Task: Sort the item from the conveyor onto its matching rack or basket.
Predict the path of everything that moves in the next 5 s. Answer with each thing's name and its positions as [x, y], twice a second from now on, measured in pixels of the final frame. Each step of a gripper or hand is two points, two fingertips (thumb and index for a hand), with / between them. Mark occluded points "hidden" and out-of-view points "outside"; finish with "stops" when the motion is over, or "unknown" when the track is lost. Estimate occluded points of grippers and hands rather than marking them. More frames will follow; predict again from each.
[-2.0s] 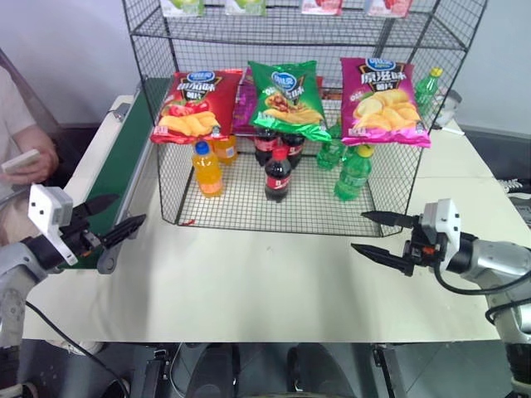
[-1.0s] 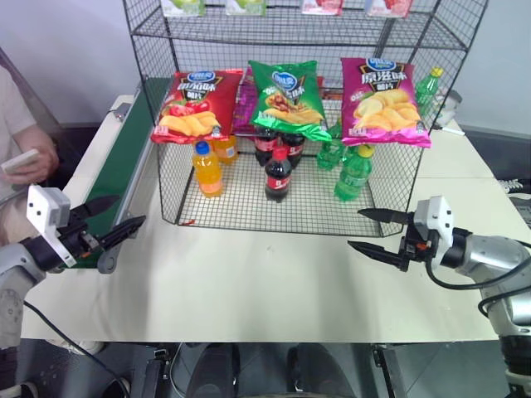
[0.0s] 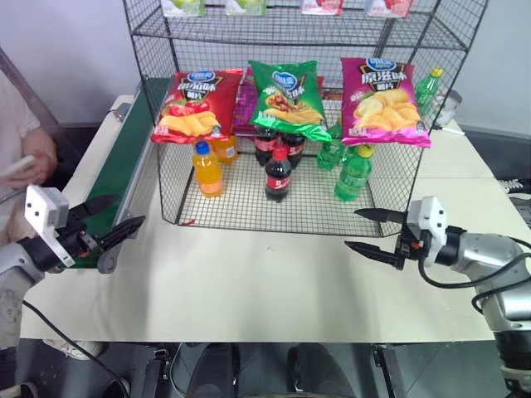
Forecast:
green chip bag: [289, 100] [289, 100] [242, 96] [117, 91] [58, 87] [116, 74] [148, 88] [142, 107] [132, 124] [121, 143] [103, 169]
left gripper: [119, 196]/[146, 216] [119, 197]/[147, 217] [119, 199]/[146, 219] [121, 201]/[148, 222] [122, 203]/[148, 223] [118, 205]/[145, 222] [113, 209]/[140, 226] [99, 201]/[133, 219] [68, 212]/[105, 241] [33, 240]/[69, 269] [27, 248]/[57, 279]
right gripper: [353, 211]/[344, 241] [352, 213]/[343, 244] [351, 216]/[342, 245] [349, 215]/[341, 245] [347, 214]/[339, 244] [342, 213]/[334, 244] [338, 213]/[330, 244] [328, 209]/[321, 247] [285, 211]/[283, 254] [265, 211]/[265, 255] [262, 208]/[261, 251]
hand on the right: outside [261, 70]/[288, 64] [213, 66]/[230, 53] [86, 51]/[93, 31] [34, 64]/[43, 51] [107, 63]/[121, 60] [146, 85]/[163, 83] outside [18, 224]/[25, 232] [35, 217]/[40, 226] [21, 238]/[27, 244]
hand on the left: [40, 160]/[12, 177] [56, 162]/[43, 169] outside [55, 167]/[47, 191] [47, 168]/[43, 193] [36, 166]/[43, 191] [32, 167]/[42, 196] [34, 163]/[35, 193] [38, 154]/[12, 174] [40, 153]/[8, 169] [30, 158]/[3, 175]

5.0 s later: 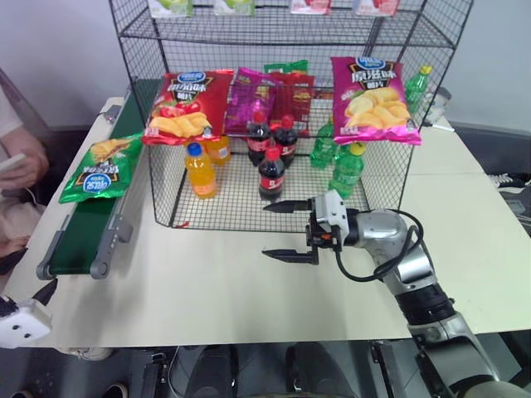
green chip bag: [103, 169] [92, 195] [83, 219] [75, 244] [75, 235] [101, 253] [175, 240] [219, 232] [240, 237] [258, 227] [281, 178]
left gripper: [27, 248]/[57, 279] [36, 249]/[63, 277] [42, 245]/[70, 272] [51, 240]/[79, 267] [66, 250]/[73, 259] [91, 259]/[97, 263] [158, 246]/[164, 250] [197, 236]/[204, 241] [214, 237]/[221, 242] [209, 222]/[223, 236] [181, 215]/[195, 229]
right gripper: [262, 208]/[261, 251] [263, 211]/[261, 254] [264, 210]/[261, 253] [265, 210]/[262, 252] [266, 209]/[263, 250] [273, 206]/[270, 246] [278, 215]/[283, 243] [279, 223]/[284, 242] [276, 230]/[276, 241] [276, 222]/[273, 229] [292, 174]/[290, 182]
hand on the left: [30, 158]/[3, 175] [41, 154]/[10, 170] [43, 154]/[12, 169] [45, 153]/[15, 167] [44, 153]/[15, 167] [43, 153]/[12, 168] [47, 157]/[15, 172] [44, 158]/[15, 175] [31, 158]/[8, 179] [20, 158]/[2, 180] [22, 158]/[2, 177]

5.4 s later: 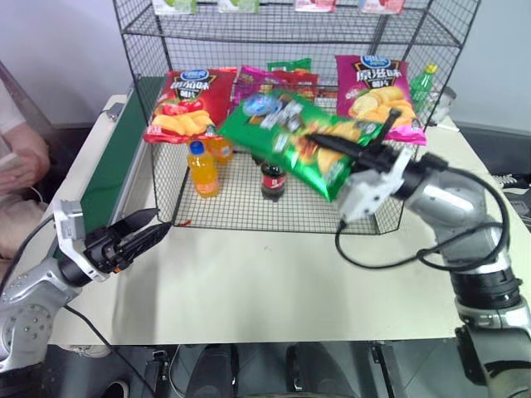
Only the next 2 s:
green chip bag: [300, 139] [308, 102] [298, 97] [283, 91] [277, 92]
left gripper: [159, 209]/[173, 223] [154, 192]/[176, 208] [155, 186]/[180, 203] [161, 189]/[185, 205] [162, 190]/[185, 206]
right gripper: [305, 136]/[304, 145] [313, 98]/[310, 107] [304, 97]/[296, 104] [283, 94]/[272, 104] [273, 96]/[253, 112]

